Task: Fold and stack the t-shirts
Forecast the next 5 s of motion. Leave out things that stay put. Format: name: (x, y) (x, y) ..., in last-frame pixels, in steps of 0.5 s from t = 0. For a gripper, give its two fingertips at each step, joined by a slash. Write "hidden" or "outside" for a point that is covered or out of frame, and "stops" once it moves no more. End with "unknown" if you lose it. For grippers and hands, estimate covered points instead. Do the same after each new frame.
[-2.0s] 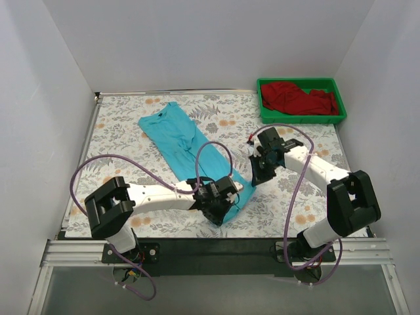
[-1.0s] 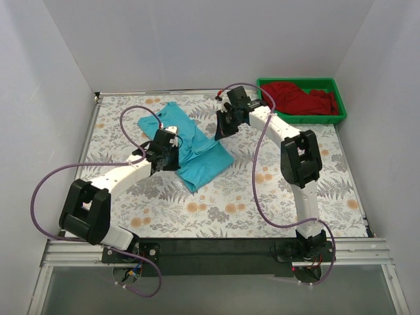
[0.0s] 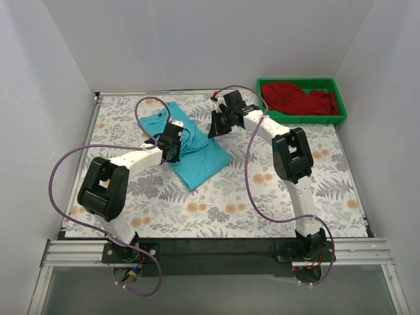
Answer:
turquoise t-shirt: (186, 146) (186, 146) (186, 146) (186, 146) (186, 146) (187, 146) (190, 150) (197, 160) (199, 163) stops
robot's left gripper: (170, 157)/(173, 158) (161, 155)/(174, 157) (159, 162)/(178, 156) (166, 174)/(180, 167) (162, 168)/(172, 162) (158, 163)/(164, 158) (162, 161)/(167, 158) (163, 165)/(169, 161) (165, 181)/(177, 174) (173, 170)/(182, 166) (174, 170)/(176, 169)
robot's right gripper: (209, 137)/(209, 137) (203, 134)/(209, 133) (216, 141)/(223, 138) (223, 160)/(229, 158) (224, 162)/(229, 160) (224, 162)/(230, 160) (227, 165)/(228, 165) (228, 199)/(231, 198) (227, 165)/(232, 163) (223, 158)/(226, 156) (221, 160)/(222, 159)

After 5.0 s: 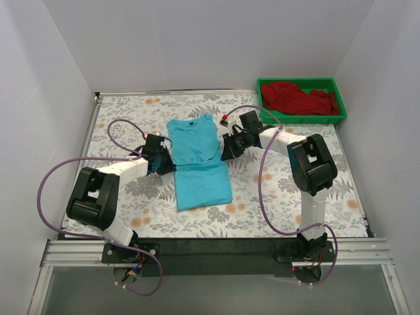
robot's left gripper: (174, 169)/(176, 168) (162, 172)/(177, 165) (185, 189)/(191, 187) (175, 204)/(177, 203) (174, 205)/(176, 203) (174, 204)/(176, 203) (171, 200)/(174, 198) (176, 165)/(179, 163) (171, 164)/(175, 161) (153, 167)/(169, 156) (162, 207)/(178, 198)
robot's right gripper: (221, 159)/(222, 159) (219, 154)/(223, 152) (206, 187)/(210, 184) (203, 200)/(206, 198) (193, 208)/(195, 207) (216, 204)/(216, 204) (232, 192)/(233, 192) (213, 155)/(213, 154) (215, 159)/(215, 159) (229, 155)/(235, 152) (235, 190)/(244, 184)

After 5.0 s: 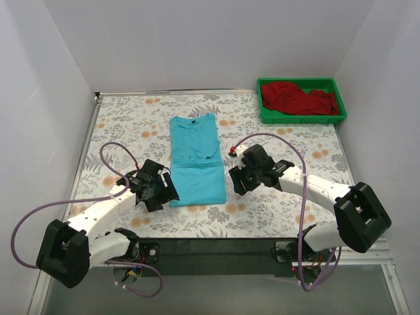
turquoise t-shirt: (196, 161) (196, 161) (196, 161) (196, 161) (196, 161) (196, 161) (196, 161) (196, 163) (205, 185) (205, 178) (204, 175)
robot's left gripper: (163, 207)/(178, 199) (167, 210)/(180, 203) (164, 208)/(177, 201) (166, 207)/(177, 202) (172, 205)/(176, 204) (173, 205)/(176, 204) (173, 205)/(176, 204) (174, 208)/(177, 207) (181, 227)/(183, 226) (185, 209)/(187, 208) (177, 176)/(180, 175)
robot's right gripper: (235, 191)/(244, 184) (232, 194)/(241, 187) (228, 191)/(243, 185) (225, 198)/(237, 195) (221, 201)/(232, 199) (220, 201)/(227, 199) (221, 200)/(226, 199) (225, 201)/(225, 201) (237, 224)/(238, 224) (240, 208)/(240, 208) (236, 175)/(237, 175)

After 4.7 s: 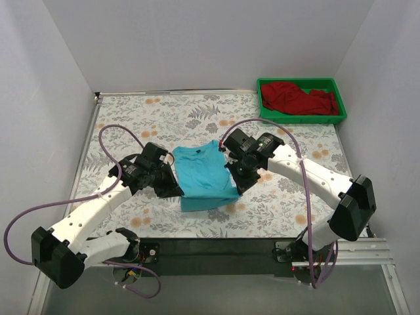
turquoise t-shirt: (205, 176) (204, 174) (203, 172) (203, 171) (203, 169) (203, 167) (203, 181) (203, 190) (204, 188) stops
robot's left gripper: (181, 194)/(184, 193) (175, 170)/(177, 168) (172, 162)/(174, 161) (173, 162)/(175, 160) (172, 160)/(174, 159) (175, 166)/(177, 164) (175, 182)/(178, 180) (176, 172)/(178, 171) (176, 166)/(179, 165) (179, 167)/(181, 166) (171, 163)/(184, 157)
robot's right gripper: (240, 193)/(240, 192) (232, 164)/(233, 164) (228, 158)/(229, 158) (225, 152)/(226, 152) (222, 147)/(223, 147) (222, 160)/(223, 159) (226, 183)/(227, 183) (229, 179)/(229, 179) (230, 174)/(230, 174) (230, 174)/(232, 174) (227, 165)/(232, 163)

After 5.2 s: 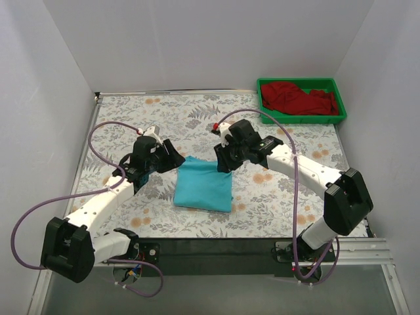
turquoise t-shirt: (204, 185) (204, 185) (208, 179) (209, 177) (209, 176) (209, 176) (209, 175) stops
robot's left gripper: (176, 163)/(185, 159) (188, 162)/(193, 160) (188, 157)/(200, 152) (189, 165)/(197, 161) (190, 184)/(194, 182) (188, 175)/(199, 170) (192, 195)/(194, 194) (184, 190)/(190, 187) (187, 156)/(191, 153) (189, 155)/(193, 152) (183, 161)/(191, 156)
robot's right gripper: (218, 170)/(223, 166) (221, 169)/(224, 168) (224, 157)/(228, 157) (205, 181)/(208, 180) (202, 196)/(204, 196) (204, 186)/(206, 186) (223, 194)/(225, 194) (231, 187)/(233, 187) (219, 148)/(220, 148) (229, 151)/(231, 151) (230, 165)/(232, 165)

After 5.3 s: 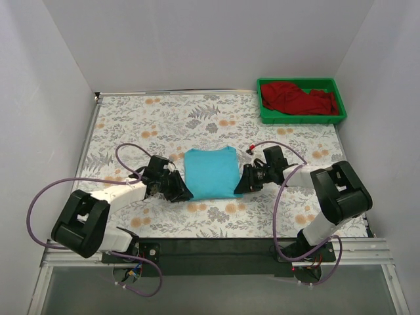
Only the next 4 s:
turquoise t-shirt: (212, 173) (215, 174) (215, 174) (216, 174) (236, 171) (292, 161) (316, 154) stops
robot's left gripper: (189, 199)/(194, 195) (175, 188)/(189, 180) (152, 159)/(174, 151) (140, 164)/(162, 157) (135, 159)/(157, 151) (133, 158)/(155, 150) (135, 161)/(157, 154) (136, 162)/(158, 155) (131, 150)/(156, 140)
robot's right gripper: (234, 191)/(237, 191) (244, 181)/(251, 180) (237, 169)/(246, 169) (229, 170)/(235, 170) (254, 166)/(255, 166) (312, 161)/(312, 161) (338, 147)/(338, 147) (337, 149)/(349, 147) (338, 124)/(366, 135)

